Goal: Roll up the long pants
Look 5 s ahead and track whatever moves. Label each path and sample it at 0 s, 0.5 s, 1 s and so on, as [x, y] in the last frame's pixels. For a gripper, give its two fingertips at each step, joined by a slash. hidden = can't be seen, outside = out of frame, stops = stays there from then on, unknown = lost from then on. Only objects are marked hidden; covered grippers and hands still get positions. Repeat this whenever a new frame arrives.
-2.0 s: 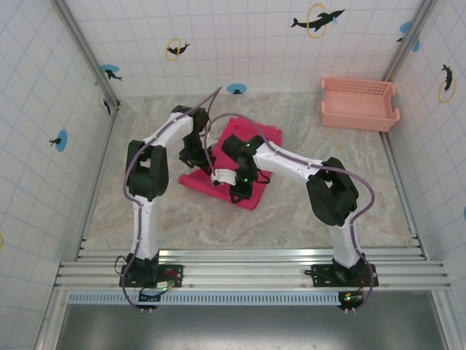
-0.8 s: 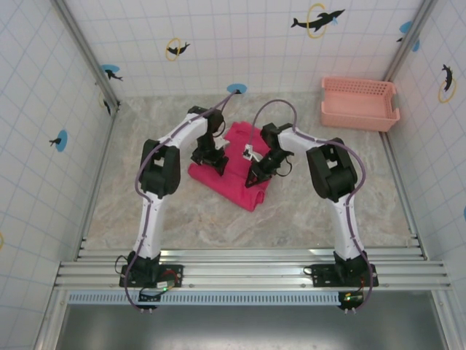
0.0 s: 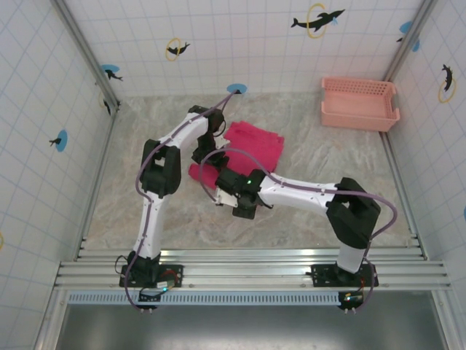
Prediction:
magenta long pants: [240, 163] [240, 163] [239, 162] [236, 179] [242, 176] [245, 177] [246, 176] [246, 175] [245, 169] [235, 183] [237, 179]
robot's left gripper: [205, 168]/[222, 175] [205, 168]/[221, 175] [201, 165]/[219, 173] [193, 152]/[213, 161] [198, 154]/[218, 164] [217, 167]/[236, 176] [217, 167]/[236, 176] [217, 167]/[236, 176] [216, 166]/[236, 174] [203, 156]/[224, 164] [196, 150]/[217, 159]
robot's right gripper: [242, 212]/[245, 199] [237, 203]/[239, 193] [238, 197]/[239, 195] [231, 190]/[231, 190] [250, 184]/[252, 184] [261, 183]/[268, 179] [247, 204]/[253, 193] [245, 208]/[250, 195] [254, 192]/[254, 191] [239, 200]/[239, 199] [249, 180]/[250, 180]

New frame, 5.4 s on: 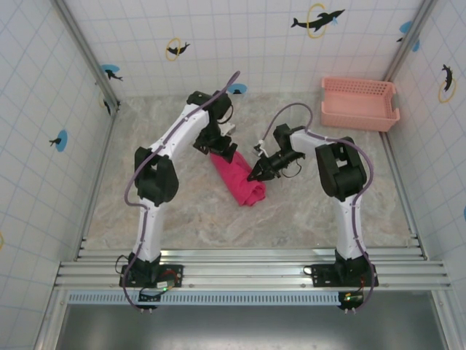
magenta long pants: [238, 176] [239, 173] [241, 170] [243, 168] [249, 162] [251, 161] [252, 161] [250, 161] [245, 160] [255, 142] [309, 80]
robot's left gripper: [208, 154]/[229, 162] [222, 164]/[243, 168] [225, 156]/[247, 158] [211, 163]/[233, 168] [217, 157]/[239, 163] [220, 157]/[242, 163] [221, 158]/[243, 163] [220, 159]/[242, 164] [214, 160]/[236, 166] [211, 151]/[234, 153] [199, 128]/[221, 126]
robot's right gripper: [249, 180]/[250, 181] [249, 178]/[250, 179] [250, 177]/[251, 178] [250, 176]/[251, 178] [254, 171]/[255, 174] [275, 162]/[286, 170] [260, 164]/[268, 173] [251, 162]/[259, 172] [246, 165]/[248, 168] [250, 148]/[253, 152] [297, 85]/[301, 89]

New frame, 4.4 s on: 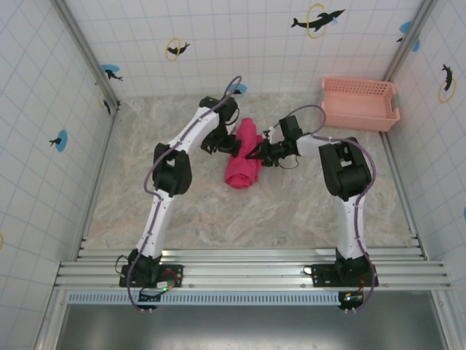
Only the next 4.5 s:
magenta long pants: [244, 154] [298, 92] [348, 65] [361, 80] [356, 102] [354, 109] stops
robot's left gripper: [213, 154]/[235, 158] [200, 122]/[223, 120] [184, 149]/[206, 146] [177, 152]/[199, 149] [175, 154]/[197, 150] [171, 161]/[193, 157] [158, 169]/[181, 174] [166, 162]/[188, 171] [166, 158]/[188, 167] [165, 157]/[187, 167]
robot's right gripper: [247, 157]/[250, 161] [285, 95]/[288, 99] [350, 67]/[353, 73] [346, 90]/[348, 96] [349, 98]/[356, 118] [359, 94]/[371, 116] [335, 135]/[361, 144] [320, 159]/[345, 158] [309, 165]/[333, 160] [310, 162]/[335, 158]

